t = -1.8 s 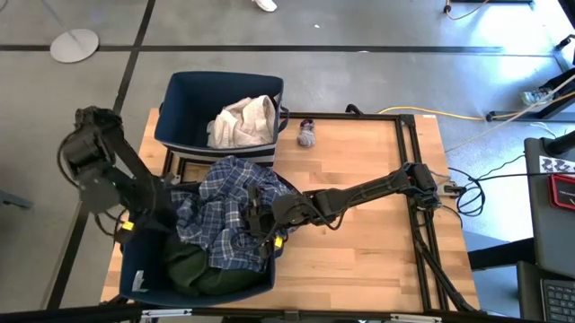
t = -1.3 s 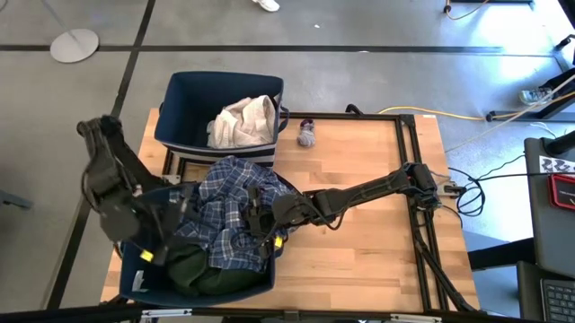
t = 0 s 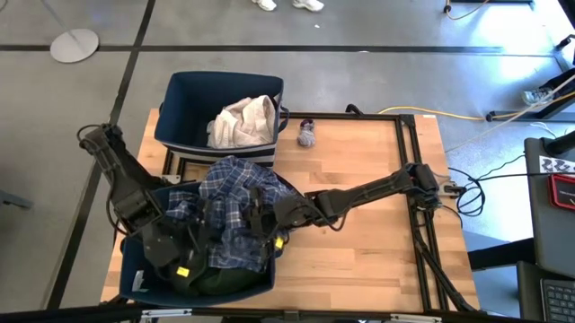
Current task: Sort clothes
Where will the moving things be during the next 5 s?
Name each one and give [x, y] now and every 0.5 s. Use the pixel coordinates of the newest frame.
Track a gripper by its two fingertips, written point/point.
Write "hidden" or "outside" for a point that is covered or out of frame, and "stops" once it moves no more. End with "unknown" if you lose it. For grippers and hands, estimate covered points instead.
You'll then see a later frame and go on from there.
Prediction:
left gripper: [212, 251]/[218, 233] [203, 240]/[205, 235] [202, 236]/[203, 231] [188, 223]/[192, 214] [188, 228]/[202, 203] [217, 241]/[228, 214] [222, 234]/[230, 205] [227, 228]/[235, 204] [233, 223]/[241, 207] [194, 202]/[195, 197] [193, 193]/[194, 189]
right gripper: [244, 219]/[245, 214] [256, 231]/[257, 227] [255, 225]/[255, 221] [254, 224]/[255, 220] [254, 224]/[255, 220] [253, 223]/[254, 219] [253, 223]/[254, 219] [253, 223]/[254, 219] [253, 223]/[254, 219] [263, 216]/[265, 213] [261, 217]/[263, 214]

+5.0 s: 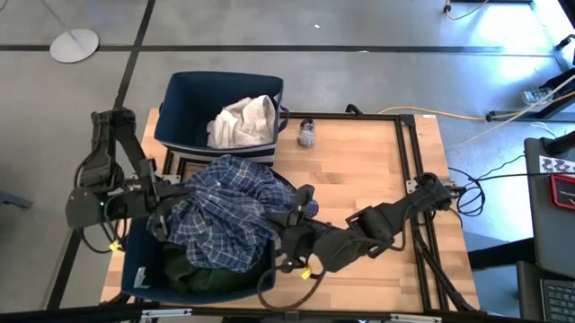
blue plaid shirt: [235, 213] [230, 213] [223, 218] [221, 223] [222, 221] [220, 221] [218, 221] [216, 221] stops
left gripper: [193, 193]/[194, 189] [175, 198]/[175, 194] [152, 214]/[151, 207] [153, 236]/[153, 230] [182, 223]/[182, 219] [182, 223]/[182, 219] [180, 222]/[180, 217] [176, 222]/[177, 214] [163, 217]/[166, 199] [174, 209]/[180, 190] [221, 242]/[224, 219]
right gripper: [261, 217]/[263, 214] [273, 225]/[279, 204] [297, 224]/[303, 202] [309, 222]/[316, 206] [294, 229]/[303, 211] [284, 230]/[289, 217] [271, 230]/[273, 223] [250, 233]/[251, 227] stops

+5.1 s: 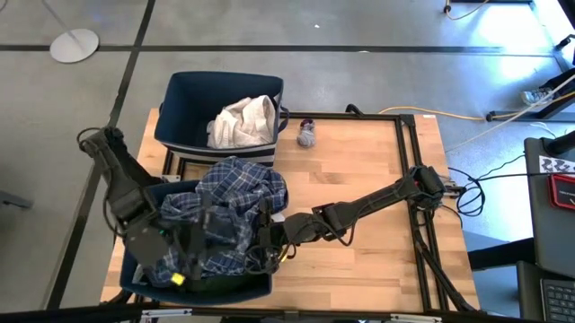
left gripper: [231, 249]/[233, 224] [228, 244]/[230, 227] [225, 239]/[226, 230] [220, 240]/[222, 233] [217, 236]/[220, 226] [211, 228]/[216, 213] [204, 220]/[212, 201] [207, 222]/[214, 201] [213, 222]/[216, 199] [222, 211]/[221, 188] [234, 236]/[236, 220]
right gripper: [249, 236]/[250, 230] [258, 231]/[261, 218] [267, 226]/[273, 207] [269, 210]/[275, 195] [271, 211]/[277, 196] [274, 206]/[278, 191] [276, 200]/[280, 185] [267, 207]/[271, 187] [257, 219]/[261, 194] [255, 233]/[258, 212] [257, 229]/[263, 210]

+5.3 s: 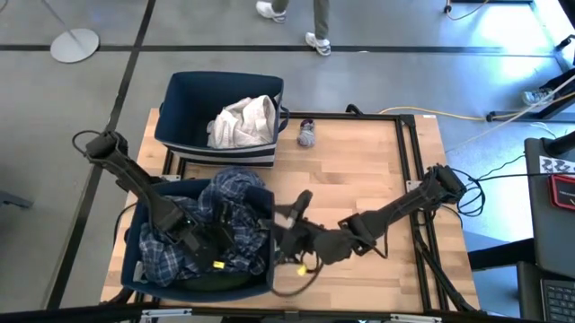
left gripper: [234, 244]/[236, 230] [220, 244]/[223, 233] [208, 200]/[216, 182] [210, 192]/[216, 178] [214, 191]/[218, 182] [218, 192]/[218, 187] [206, 228]/[208, 223] [207, 233]/[209, 228] [208, 235]/[209, 222] [209, 234]/[210, 211] [214, 218]/[217, 197]
right gripper: [261, 222]/[272, 207] [267, 202]/[271, 187] [268, 206]/[271, 190] stops

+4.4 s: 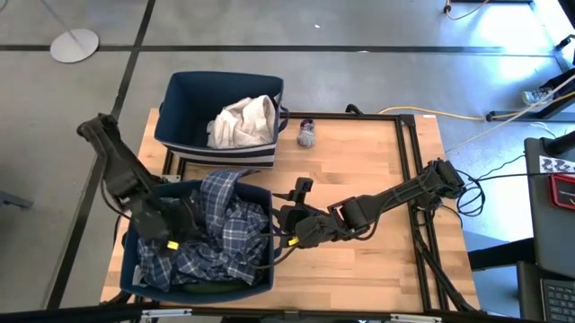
left gripper: [208, 238]/[208, 215] [213, 222]/[215, 201] [218, 206]/[222, 187] [224, 192]/[224, 183] [226, 202]/[226, 197] [218, 215]/[219, 210] [209, 228]/[211, 223] [212, 226]/[214, 221] [212, 225]/[214, 221] [213, 223]/[215, 219] [215, 222]/[217, 217]
right gripper: [269, 208]/[272, 194] [269, 208]/[272, 194] [269, 208]/[272, 194] [269, 208]/[272, 194] [269, 208]/[272, 194] [268, 209]/[272, 194] [268, 209]/[271, 195] [268, 210]/[271, 196] [280, 196]/[285, 182] [296, 170]/[305, 157] [302, 150]/[316, 138]

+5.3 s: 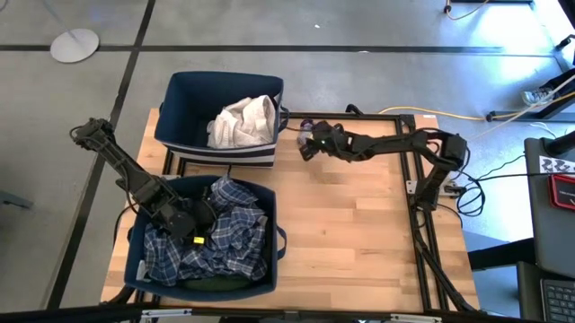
grey and purple sock: [306, 133] [306, 133] [305, 133] [294, 117] [283, 101] [266, 108] [255, 114] [255, 117] stops
left gripper: [215, 222]/[217, 217] [215, 222]/[217, 217] [215, 222]/[217, 217] [209, 220]/[211, 209] [203, 219]/[206, 200] [192, 207]/[194, 187] [186, 194]/[187, 178] [185, 182]/[187, 173] [188, 174]/[189, 170] [195, 165]/[194, 162] [198, 149]/[198, 147]
right gripper: [299, 144]/[314, 135] [300, 138]/[312, 135] [303, 137]/[308, 135] [294, 126]/[299, 123] [286, 115]/[289, 111] [272, 120]/[277, 111] [276, 131]/[281, 121] [305, 152]/[308, 144] [323, 167]/[323, 162] [324, 170]/[324, 169] [324, 174]/[324, 172]

